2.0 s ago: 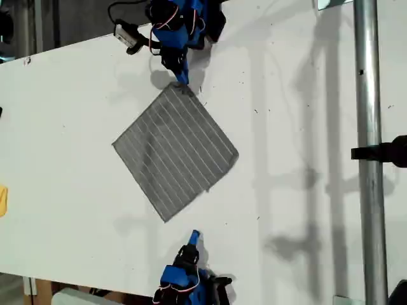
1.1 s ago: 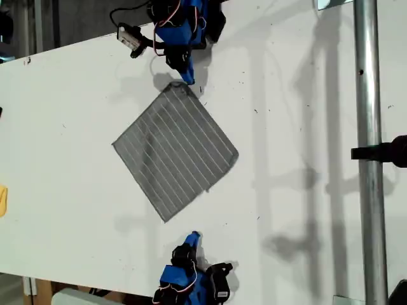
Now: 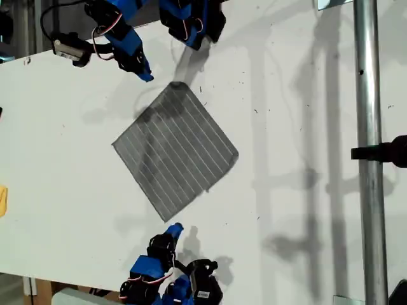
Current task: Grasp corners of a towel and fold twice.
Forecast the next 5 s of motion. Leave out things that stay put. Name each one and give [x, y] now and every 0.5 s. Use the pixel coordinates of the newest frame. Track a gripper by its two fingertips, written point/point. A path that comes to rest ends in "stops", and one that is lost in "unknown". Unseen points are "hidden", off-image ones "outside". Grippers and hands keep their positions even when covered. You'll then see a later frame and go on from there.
gray striped towel: [174, 150] [174, 150] [174, 150] [174, 150] [174, 150] [175, 144] [176, 137] stops
robot's left gripper: [179, 225]/[179, 224] [180, 224]/[180, 224] [181, 227]/[181, 227] [181, 229]/[181, 229] [182, 230]/[182, 230] [182, 231]/[182, 231] [186, 228]/[186, 228] [191, 199]/[191, 199] [203, 172]/[204, 170] [216, 158]/[226, 148] [219, 156]/[228, 146]
robot's right gripper: [151, 72]/[151, 68] [147, 78]/[144, 54] [162, 71]/[162, 44] [177, 63]/[182, 36] [178, 77]/[181, 53] [175, 79]/[176, 72] [175, 80]/[175, 79] stops

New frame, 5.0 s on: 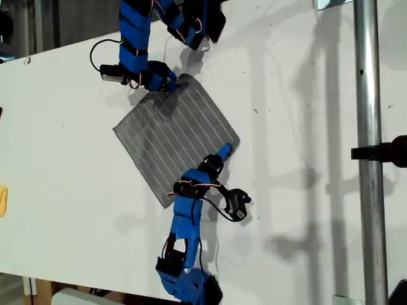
gray striped towel: [176, 137] [175, 141] [174, 151] [174, 165] [175, 176] [177, 175] [177, 175] [177, 175] [176, 176] [172, 178] [188, 175]
robot's left gripper: [219, 156]/[228, 146] [218, 169]/[223, 159] [215, 181]/[215, 180] [212, 202]/[212, 201] [208, 217]/[208, 216] [198, 226]/[207, 211] [210, 218]/[222, 202] [219, 210]/[229, 193] [219, 210]/[221, 204] [215, 215]/[215, 214] [228, 222]/[228, 221]
robot's right gripper: [176, 81]/[176, 81] [177, 85]/[177, 85] [181, 101]/[181, 100] [189, 120]/[189, 119] [192, 124]/[192, 123] [191, 123]/[191, 123] [189, 122]/[189, 121] [189, 121]/[189, 121] [188, 121]/[188, 120] [190, 124]/[190, 123] [214, 120]/[214, 120]

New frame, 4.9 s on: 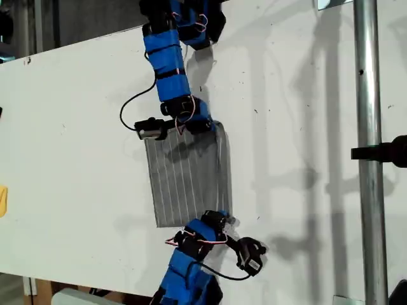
gray striped towel: [189, 175] [180, 174] [174, 173] [170, 175] [165, 177] stops
robot's left gripper: [225, 220]/[225, 220] [205, 218]/[205, 217] [172, 221]/[172, 220] [155, 228]/[155, 228] [176, 226]/[176, 226] stops
robot's right gripper: [209, 121]/[209, 121] [191, 117]/[191, 117] [153, 128]/[153, 128] [129, 127]/[129, 127] [152, 109]/[152, 109] [152, 111]/[152, 111] [142, 120]/[142, 119] [135, 134]/[134, 123] [141, 142]/[139, 126] [142, 148]/[142, 134] [144, 152]/[145, 147]

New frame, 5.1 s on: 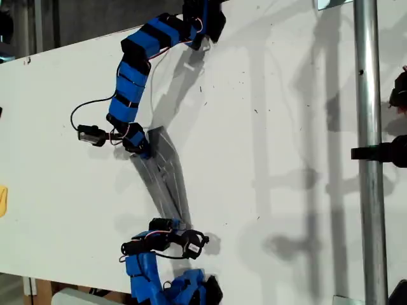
gray striped towel: [165, 177] [165, 176] [165, 177] [169, 177] [165, 177] [155, 180] [163, 178] stops
robot's left gripper: [178, 226]/[178, 226] [177, 226]/[177, 225] [172, 227]/[172, 227] [168, 228]/[168, 227] [158, 226]/[158, 226] [140, 228]/[140, 228] [167, 227]/[167, 227] [178, 226]/[179, 223] [181, 227]/[182, 221] [176, 236]/[178, 218] [172, 246]/[169, 229]
robot's right gripper: [144, 153]/[144, 150] [137, 147]/[137, 147] [132, 141]/[132, 141] [156, 141]/[156, 141] [139, 135]/[139, 135] [116, 137]/[116, 136] [143, 134]/[143, 134] [161, 128]/[161, 127] [165, 127]/[165, 127] [163, 122]/[163, 113] [149, 99]/[151, 86]

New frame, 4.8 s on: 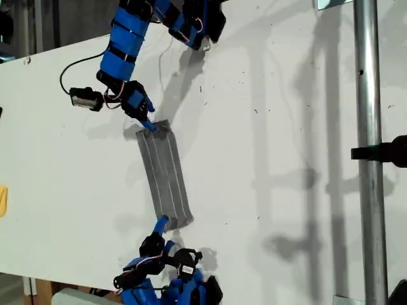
gray striped towel: [165, 176] [165, 176] [165, 176] [165, 176] [165, 176] [165, 176] [165, 176] [165, 177] [166, 178] [171, 162] [178, 144]
robot's left gripper: [171, 243]/[170, 223] [183, 238]/[180, 231] [198, 233]/[198, 229] stops
robot's right gripper: [150, 113]/[151, 100] [169, 87]/[172, 76] [189, 80]/[192, 71] [189, 80]/[192, 71] [190, 81]/[194, 69] [169, 88]/[169, 70] [153, 104]/[150, 84] [155, 122]/[155, 102] [160, 136]/[160, 129] [165, 104]/[165, 103] [169, 117]/[169, 116]

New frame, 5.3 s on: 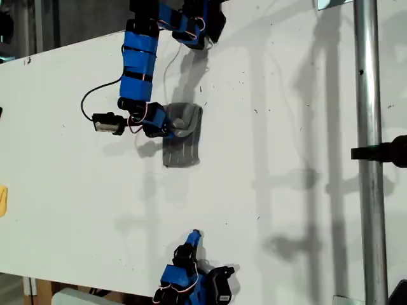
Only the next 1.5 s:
gray striped towel: [181, 134] [179, 158] stops
robot's right gripper: [171, 133]/[171, 132] [160, 173]/[153, 157] [136, 143]/[133, 128] [157, 89]/[161, 77]

